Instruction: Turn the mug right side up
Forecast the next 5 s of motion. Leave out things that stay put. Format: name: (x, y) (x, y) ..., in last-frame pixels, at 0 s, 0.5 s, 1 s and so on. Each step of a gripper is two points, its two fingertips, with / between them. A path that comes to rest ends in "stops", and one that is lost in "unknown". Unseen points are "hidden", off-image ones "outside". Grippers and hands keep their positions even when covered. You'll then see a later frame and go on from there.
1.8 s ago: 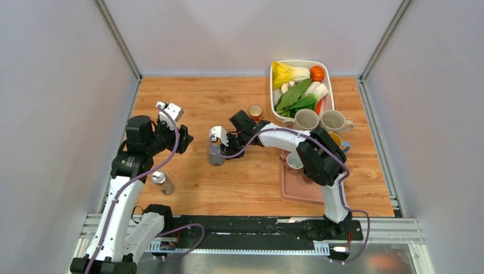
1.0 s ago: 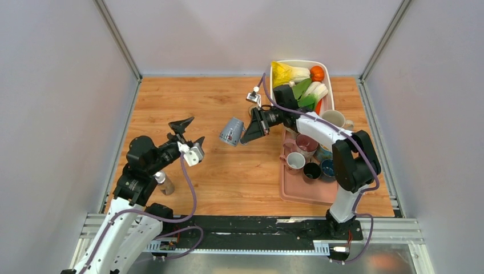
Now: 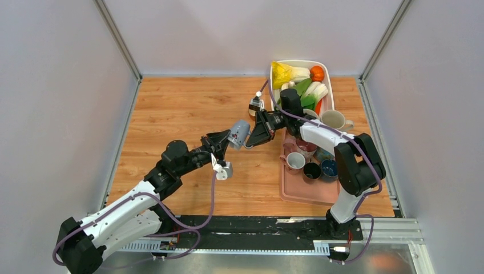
grey mug: (239, 135) hidden hidden (242, 167) (246, 169) (247, 169) (254, 165) (262, 161) (270, 157) (299, 167) (328, 176)
robot's left gripper: (230, 132)/(231, 134) (235, 133)/(235, 133) (235, 160)/(235, 160) (244, 162)/(244, 162) (244, 162)/(244, 162) (238, 153)/(242, 158) (196, 122)/(204, 124) (196, 128)/(203, 129) (200, 127)/(207, 128) (204, 127)/(211, 128) (206, 127)/(212, 128)
robot's right gripper: (246, 144)/(246, 145) (281, 122)/(280, 124) (293, 127)/(300, 122) (302, 148)/(311, 138) (289, 167)/(292, 153) (271, 176)/(270, 163) (250, 179)/(248, 169) (247, 177)/(247, 176) (270, 171)/(270, 171) (315, 181)/(315, 181) (327, 188)/(327, 187)

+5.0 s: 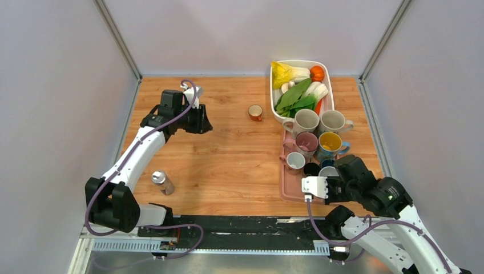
grey mug: (328, 176) (325, 180) hidden hidden hidden hidden (336, 191) (332, 189) stops
robot's left gripper: (206, 127)/(212, 128) (207, 127)/(213, 128) (207, 126)/(213, 127) (207, 125)/(213, 126) (207, 125)/(213, 126) (207, 125)/(213, 126) (208, 126)/(214, 127) (218, 123)/(224, 124) (238, 105)/(244, 105) (245, 116)/(250, 116) (244, 118)/(250, 116)
robot's right gripper: (327, 188)/(327, 187) (326, 194)/(326, 194) (324, 194)/(323, 194) (330, 193)/(330, 191) (331, 194)/(328, 188) (334, 191)/(329, 178) (332, 176)/(327, 161) (309, 165)/(312, 146) (287, 137)/(299, 124) (287, 141)/(299, 129) (288, 142)/(300, 131)

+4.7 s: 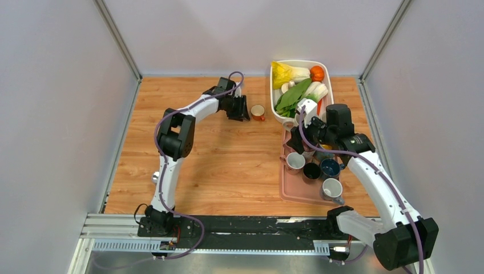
small orange cup: (258, 113) (258, 113) (259, 113) (258, 113) (255, 116) (246, 130) (226, 160) (226, 168) (223, 167) (224, 166) (225, 165)
robot's left gripper: (243, 119)/(249, 119) (247, 114)/(253, 112) (252, 112)/(258, 111) (250, 113)/(256, 112) (253, 116)/(253, 116) (243, 121)/(243, 121) (226, 155)/(226, 155) (227, 164)/(227, 164) (225, 160)/(227, 165) (216, 151)/(221, 159) (214, 157)/(221, 160)
robot's right gripper: (287, 143)/(299, 131) (289, 142)/(301, 130) (291, 141)/(303, 129) (292, 140)/(304, 129) (292, 139)/(304, 128) (293, 139)/(306, 127) (296, 138)/(310, 126) (299, 137)/(314, 125) (300, 136)/(315, 125) stops

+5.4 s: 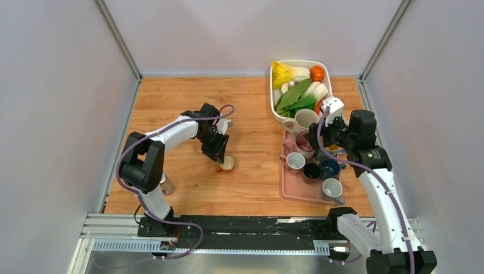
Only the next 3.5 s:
small orange cup: (227, 163) (227, 164) (240, 163) (268, 166) (287, 178) (290, 182) (292, 185) (296, 183)
robot's left gripper: (218, 161)/(223, 162) (221, 162)/(221, 162) (234, 160)/(234, 160) (273, 158)/(273, 158) (289, 173)/(289, 173) (289, 177)/(289, 177) (292, 179)/(292, 180) (294, 171)/(295, 177)
robot's right gripper: (304, 135)/(320, 124) (304, 136)/(319, 125) (306, 134)/(322, 124) (324, 107)/(349, 102) (332, 98)/(360, 91) (336, 102)/(365, 96) (335, 110)/(364, 103) (338, 113)/(367, 109)

